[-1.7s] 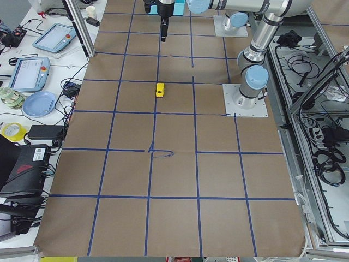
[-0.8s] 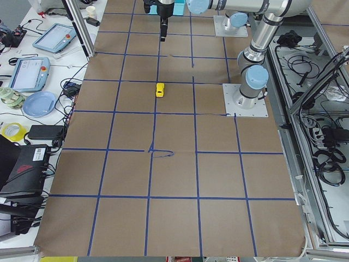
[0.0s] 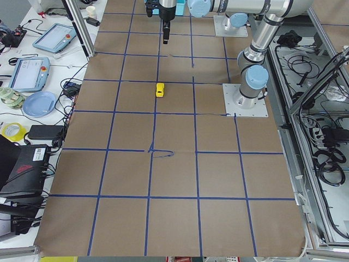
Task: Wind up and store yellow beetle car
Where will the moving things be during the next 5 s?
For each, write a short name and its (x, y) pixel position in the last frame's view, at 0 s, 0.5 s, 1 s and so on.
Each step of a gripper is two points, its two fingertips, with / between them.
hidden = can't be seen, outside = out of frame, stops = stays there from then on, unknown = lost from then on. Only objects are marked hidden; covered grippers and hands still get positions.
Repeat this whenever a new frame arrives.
robot's left gripper: (165, 44)/(165, 33) (164, 44)/(164, 33) (164, 43)/(164, 32) (165, 45)/(165, 34) (162, 56)/(169, 46) (157, 71)/(169, 65) (150, 79)/(164, 77) (152, 83)/(164, 83) (156, 86)/(167, 87) (155, 87)/(165, 87) (154, 88)/(164, 88)

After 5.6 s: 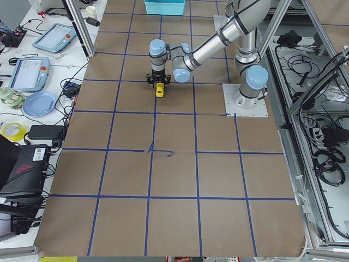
yellow beetle toy car: (160, 90) (160, 90) (160, 90) (160, 90) (160, 94) (160, 99) (160, 102) (161, 104) (161, 94) (160, 70) (159, 46)
robot's left gripper: (154, 88)/(164, 88) (155, 88)/(165, 88) (156, 90)/(165, 89) (157, 91)/(166, 91) (158, 92)/(164, 92) (158, 99)/(164, 98) (158, 105)/(164, 105) (158, 108)/(164, 107) (154, 107)/(167, 106) (153, 107)/(167, 106) (152, 104)/(166, 103)

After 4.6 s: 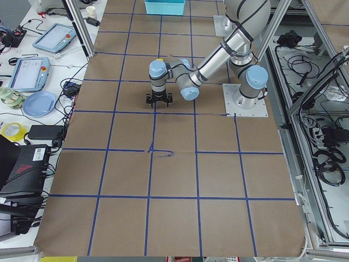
yellow beetle toy car: (160, 64) (159, 40) (158, 23) (158, 22) (158, 20) (158, 19) stops
robot's left gripper: (153, 107)/(167, 106) (151, 101)/(165, 99) (150, 83)/(164, 79) (153, 67)/(162, 58) (159, 50)/(162, 40) (164, 37)/(164, 27) (161, 38)/(160, 27) (159, 39)/(158, 29) stops
robot's right gripper: outside outside outside (168, 3)/outside (167, 3)/outside (163, 11)/(152, 8) (163, 15)/(153, 13) (164, 17)/(154, 16) (165, 18)/(155, 18) (162, 19)/(157, 19) (160, 17)/(154, 16)

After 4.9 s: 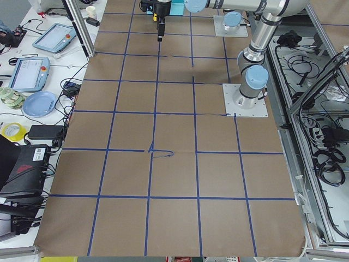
robot's right gripper: (160, 17)/(155, 17) (158, 4)/(152, 4) outside outside (169, 2)/(164, 2) outside outside outside outside outside outside

